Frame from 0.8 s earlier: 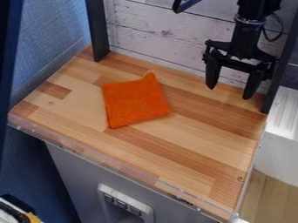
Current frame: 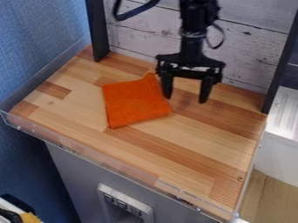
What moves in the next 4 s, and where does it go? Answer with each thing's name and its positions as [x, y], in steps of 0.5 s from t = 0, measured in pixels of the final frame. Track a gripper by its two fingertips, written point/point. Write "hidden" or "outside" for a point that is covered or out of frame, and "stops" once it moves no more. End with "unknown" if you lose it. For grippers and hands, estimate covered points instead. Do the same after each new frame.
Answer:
black robot gripper: [168, 98]/[202, 103] [157, 95]/[184, 98] [147, 92]/[166, 92] [145, 92]/[156, 93] [149, 96]/[154, 96] [151, 99]/[156, 99] [151, 100]/[160, 100] [133, 88]/[147, 89] [130, 89]/[135, 89]

